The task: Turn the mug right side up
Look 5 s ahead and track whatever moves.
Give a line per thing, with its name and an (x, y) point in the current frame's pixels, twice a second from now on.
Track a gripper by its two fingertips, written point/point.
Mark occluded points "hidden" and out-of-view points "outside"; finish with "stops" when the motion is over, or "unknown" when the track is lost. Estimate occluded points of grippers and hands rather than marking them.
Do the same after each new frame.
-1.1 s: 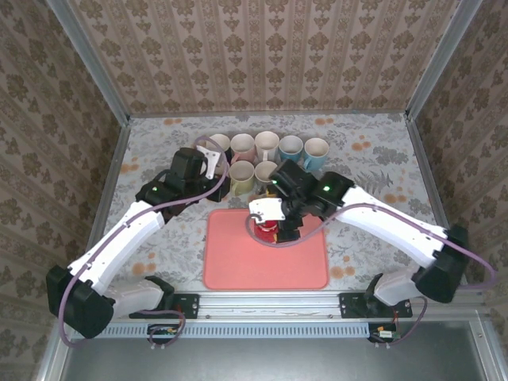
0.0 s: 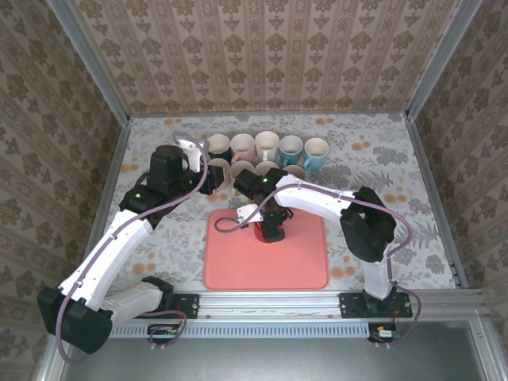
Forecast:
red mug: (266, 229) (266, 229) (269, 168) (280, 151) (291, 133) (293, 138) (296, 143) (305, 154) (319, 169) (329, 181) (325, 185)
robot's left gripper: (216, 170)/(223, 171) (213, 168)/(219, 169) (204, 161)/(212, 162) (243, 162)/(251, 163) (271, 162)/(274, 160) (277, 156)/(279, 155) (286, 157)/(286, 157) (284, 165)/(285, 166) (308, 188)/(311, 190) (316, 189)/(319, 191) (313, 195)/(315, 197)
robot's right gripper: (273, 235)/(267, 208) (270, 234)/(268, 215) (268, 175)/(287, 167) (294, 134)/(300, 149) (297, 128)/(295, 145) (299, 132)/(295, 149) (303, 136)/(298, 151) (332, 137)/(349, 154) (381, 129)/(405, 150) (375, 140)/(399, 160) (373, 142)/(397, 161)

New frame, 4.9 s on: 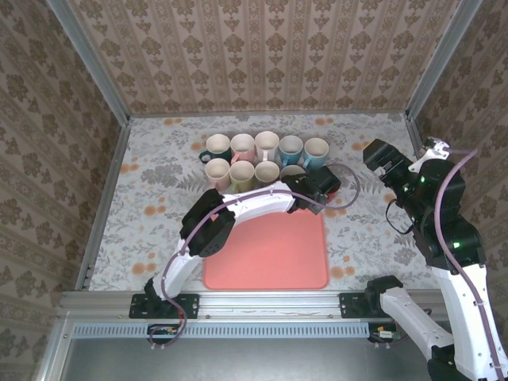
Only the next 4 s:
robot's left gripper: (313, 194)/(315, 196) (309, 196)/(312, 198) (301, 196)/(309, 202) (289, 174)/(312, 191) (173, 165)/(205, 171) (144, 190)/(173, 191) (146, 175)/(174, 176) (150, 185)/(178, 183) (148, 184)/(176, 182)
robot's right gripper: (373, 143)/(397, 161) (371, 141)/(395, 160) (368, 141)/(392, 159) (357, 145)/(384, 157) (356, 169)/(388, 175) (354, 187)/(383, 192) (349, 179)/(377, 183) (347, 171)/(375, 174) (344, 172)/(372, 175)

